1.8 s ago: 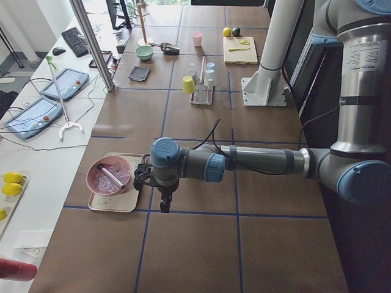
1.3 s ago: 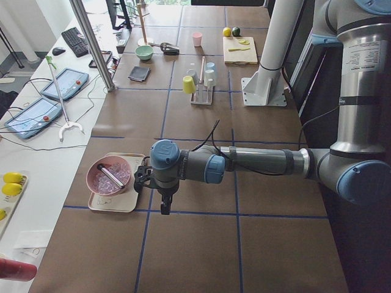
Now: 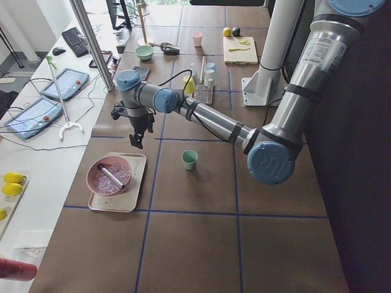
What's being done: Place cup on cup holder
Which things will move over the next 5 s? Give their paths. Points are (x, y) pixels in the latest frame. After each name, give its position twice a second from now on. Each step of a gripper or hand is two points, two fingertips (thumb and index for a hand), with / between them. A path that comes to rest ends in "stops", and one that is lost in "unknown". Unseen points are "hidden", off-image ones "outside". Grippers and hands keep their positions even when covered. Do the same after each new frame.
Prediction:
robot's left gripper: (141, 149)/(151, 134) (151, 144)/(159, 130) (163, 138)/(173, 128) (170, 143)/(180, 133) (168, 151)/(178, 140) (168, 156)/(177, 144) (171, 161)/(180, 149) (177, 165)/(184, 153) (182, 166)/(189, 153) (185, 168)/(191, 155) (189, 172)/(195, 159)
robot's right gripper: (192, 5)/outside (184, 6)/(184, 0) (180, 15)/(181, 9) (181, 26)/(183, 20) (185, 31)/(187, 25) (188, 35)/(190, 29) (191, 38)/(193, 32) (195, 41)/(196, 35) (197, 42)/(198, 36) (199, 42)/(199, 37) (201, 43)/(200, 38)

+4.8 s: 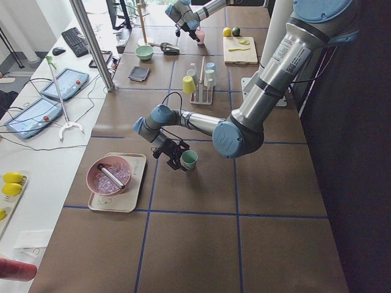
green cup: (190, 159) (191, 159) (190, 153) (184, 134) (179, 118) (174, 104) (169, 90) (173, 78) (185, 67) (198, 57) (208, 52)
pink cup: (200, 37) (201, 37) (202, 36) (202, 35) (198, 34) (192, 34) (185, 33) (181, 34) (177, 36) (174, 38) (171, 40)
robot's left gripper: (188, 171)/(194, 158) (190, 172)/(196, 160) (192, 166)/(196, 156) (184, 145)/(190, 136) (175, 121)/(183, 113) (168, 110)/(178, 104) (158, 98)/(169, 93) (164, 76)/(175, 73) (175, 66)/(187, 64) (188, 57)/(200, 55) (207, 54)/(218, 52)
robot's right gripper: (200, 42)/(200, 37) (202, 45)/(202, 40) (204, 45)/(204, 41) (204, 44)/(204, 40) (201, 44)/(202, 40) (194, 44)/(194, 41) (184, 42)/(185, 38) (178, 43)/(178, 40) (175, 44)/(175, 42) (173, 48)/(171, 46) (168, 48)/(164, 47)

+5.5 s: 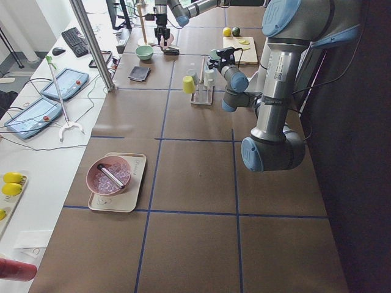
green cup: (214, 56) (212, 58) (210, 60) (210, 63) (210, 66) (210, 68) (210, 70) (209, 75) (209, 82) (209, 85) (209, 85)
pink cup: (167, 39) (168, 41) (172, 42) (182, 40) (185, 45) (187, 51) (189, 57) (191, 59) (192, 61) (193, 64) (193, 68)
robot's left gripper: (210, 58)/(220, 55) (207, 57)/(217, 55) (203, 63)/(213, 61) (203, 66)/(213, 64) (205, 68)/(214, 66) (205, 71)/(214, 69) (204, 73)/(214, 71) stops
robot's right gripper: (166, 47)/(161, 46) (163, 43)/(157, 43) (170, 44)/(163, 45) (180, 38)/(172, 40) (180, 44)/(172, 44) (186, 52)/(178, 52) (189, 58)/(181, 57) (192, 60)/(183, 59) (193, 62)/(185, 61) (195, 62)/(187, 62) (197, 60)/(184, 59)

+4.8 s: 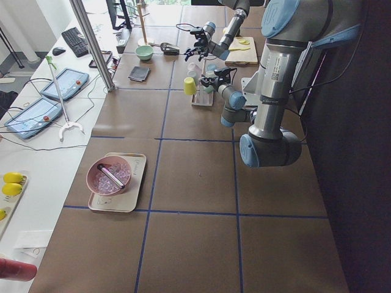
human hand: outside outside outside outside outside outside (9, 76)/(9, 79) (16, 87)/(15, 91) (19, 92)/(17, 96) stops
robot's left gripper: (203, 76)/(216, 73) (202, 70)/(215, 67) (194, 58)/(208, 54) (187, 53)/(200, 49) (182, 63)/(195, 59) (183, 85)/(194, 78) (186, 107)/(196, 97) (189, 137)/(198, 125) (177, 162)/(185, 147) (174, 183)/(178, 165) (187, 209)/(190, 188)
robot's right gripper: (198, 61)/(186, 61) (188, 56)/(176, 55) (175, 53)/(164, 51) (169, 55)/(160, 51) (167, 55)/(162, 48) (170, 48)/(166, 41) (174, 41)/(170, 35) (179, 27)/(178, 22) (185, 11)/(188, 6) (192, 3)/outside (196, 3)/outside

